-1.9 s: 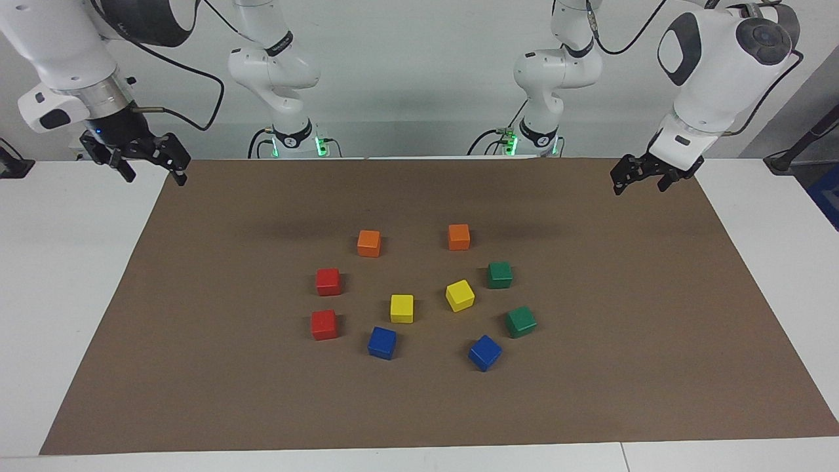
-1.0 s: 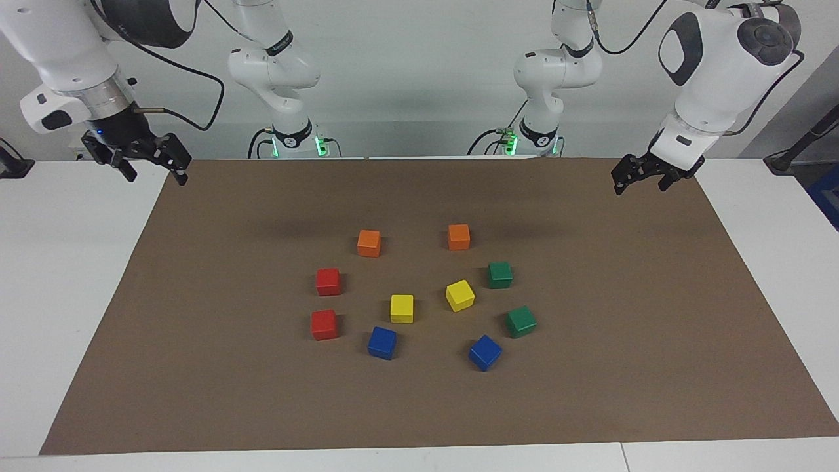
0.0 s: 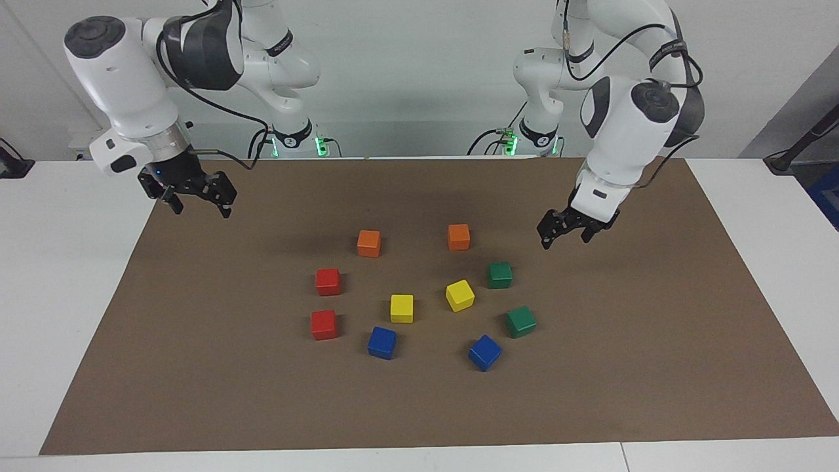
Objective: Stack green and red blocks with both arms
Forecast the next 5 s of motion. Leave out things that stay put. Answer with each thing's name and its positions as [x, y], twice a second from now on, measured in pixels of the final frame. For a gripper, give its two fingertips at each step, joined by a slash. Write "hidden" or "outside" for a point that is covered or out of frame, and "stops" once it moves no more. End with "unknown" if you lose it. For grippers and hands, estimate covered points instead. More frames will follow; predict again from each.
red block: [328, 282] [328, 282] [328, 282] [328, 282] [328, 282] [328, 282] [328, 282] [328, 282] [326, 283] [313, 281] [246, 280]
green block: [499, 274] [499, 274] [499, 274] [499, 274] [500, 274] [505, 272] [551, 268] [633, 264] [642, 276] [633, 284] [626, 285]
robot's left gripper: [549, 245]/[585, 239] [514, 269]/[550, 264] [490, 282]/[525, 278] [491, 282]/[525, 278] [490, 283]/[524, 278] [489, 281]/[510, 278] [536, 272]/[557, 267] [627, 267]/[648, 263] [636, 279]/[656, 276] [625, 287]/[645, 284] [619, 289]/[639, 287]
robot's right gripper: [180, 210]/[225, 213] [237, 239]/[279, 243] [283, 269]/[322, 270] [298, 275]/[337, 276] [304, 276]/[341, 276] [305, 278]/[341, 277] [305, 278]/[342, 277] [307, 280]/[342, 279] [311, 281]/[339, 280] [307, 279]/[328, 279] [222, 276]/[245, 277]

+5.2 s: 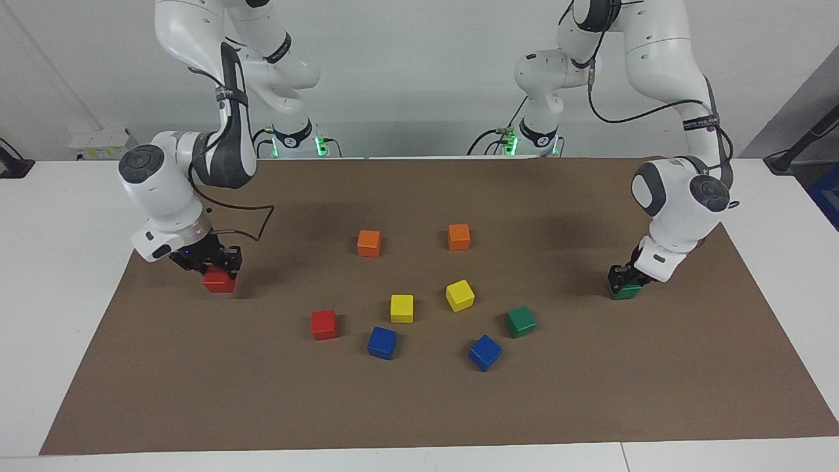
green block: [520, 321] [520, 321] [520, 321] [520, 321] [520, 321] [520, 321] [520, 321] [520, 321] [520, 321] [534, 314] [595, 289]
robot's left gripper: [617, 290]/[636, 287] [612, 290]/[643, 285] [621, 294]/[655, 288] [566, 307]/[600, 298] [526, 324]/[561, 311] [521, 330]/[554, 315] [508, 330]/[539, 315] [508, 331]/[539, 317] [507, 330]/[538, 316] [518, 323]/[536, 314] [599, 285]/[620, 279]
robot's right gripper: [210, 276]/[233, 276] [213, 282]/[235, 282] [213, 285]/[235, 285] [215, 286]/[237, 286] [207, 285]/[243, 284] [206, 278]/[245, 277] [245, 283]/[289, 279] [284, 316]/[327, 313] [311, 335]/[352, 331] [299, 337]/[339, 335] [305, 331]/[344, 328]

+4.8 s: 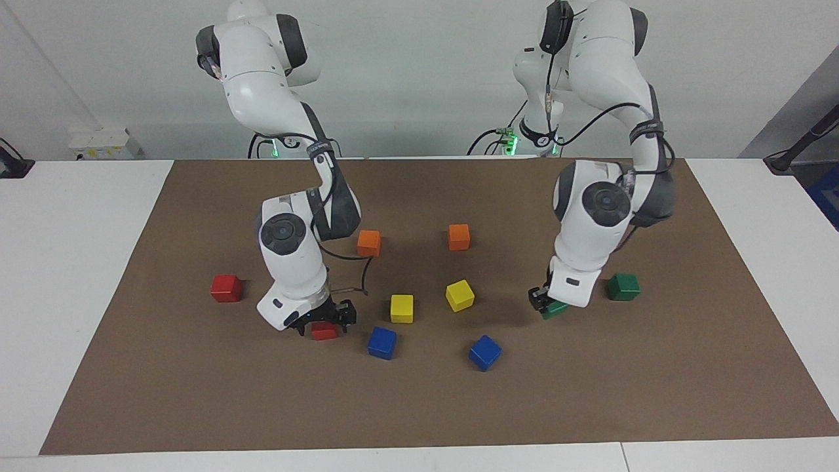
red block: [324, 325] [323, 325] [315, 325] [256, 313] [243, 304] [230, 294] [222, 287] [220, 284] [218, 281] stops
green block: [552, 304] [643, 272] [651, 276] [644, 277] [641, 277] [639, 277] stops
robot's left gripper: [547, 307]/[566, 299] [632, 275]/[655, 272] [641, 278]/[663, 277] [633, 279]/[654, 279] [631, 279]/[652, 279] [628, 277]/[649, 278] [628, 277]/[649, 278] [627, 278]/[648, 278] [626, 279]/[647, 280] [620, 277]/[655, 278] [627, 271]/[664, 272]
robot's right gripper: [303, 333]/[343, 330] [306, 330]/[344, 327] [306, 329]/[328, 328] [249, 316]/[274, 315] [194, 306]/[218, 306] [209, 289]/[232, 289] [216, 287]/[238, 288] [215, 285]/[237, 285] [211, 282]/[233, 283] stops

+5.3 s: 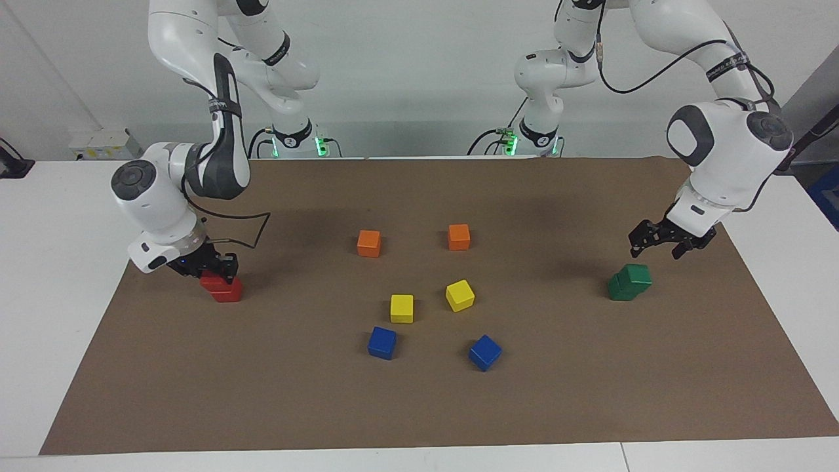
robot's left gripper: [637, 254]/[675, 255] [650, 214]/[691, 215] [646, 186]/[686, 184] [639, 171]/[680, 168] [643, 173]/[684, 169] [640, 179]/[681, 175] [640, 179]/[681, 175] [620, 192]/[662, 189] stops
robot's right gripper: [207, 281]/[229, 281] [208, 281]/[230, 281] [208, 282]/[230, 282] [201, 280]/[236, 281] [199, 280]/[237, 281] [194, 284]/[235, 284] [179, 264]/[224, 264] [163, 189]/[212, 190] [159, 164]/[209, 166] stops

